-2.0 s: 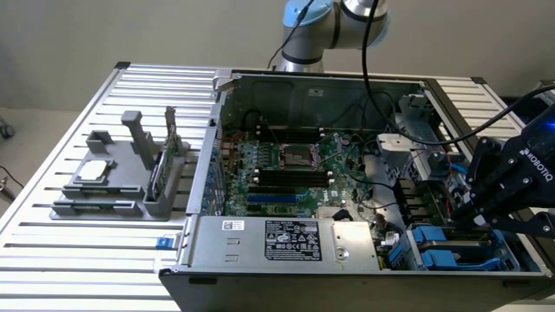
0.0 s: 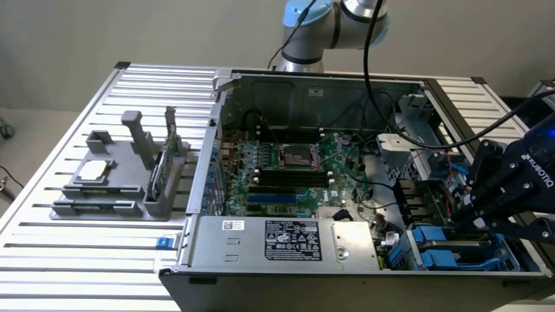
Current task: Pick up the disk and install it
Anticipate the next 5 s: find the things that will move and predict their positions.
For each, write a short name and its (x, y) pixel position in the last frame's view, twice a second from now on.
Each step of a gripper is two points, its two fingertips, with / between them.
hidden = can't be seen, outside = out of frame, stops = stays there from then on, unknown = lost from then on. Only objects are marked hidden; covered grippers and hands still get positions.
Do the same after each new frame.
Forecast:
gripper: (458, 228)/(456, 223) (458, 228)/(456, 224) (458, 229)/(456, 224) (458, 230)/(456, 225) (458, 232)/(456, 227) (457, 232)/(455, 228) (457, 232)/(455, 228) (458, 233)/(455, 226) (461, 233)/(456, 222) (458, 231)/(453, 220) (450, 230)/(446, 219)

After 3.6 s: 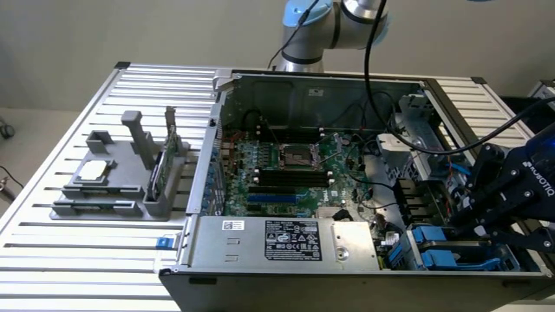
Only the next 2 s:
gripper: (459, 235)/(454, 224) (461, 232)/(456, 221) (456, 231)/(452, 220) (449, 230)/(444, 219) (443, 225)/(440, 218)

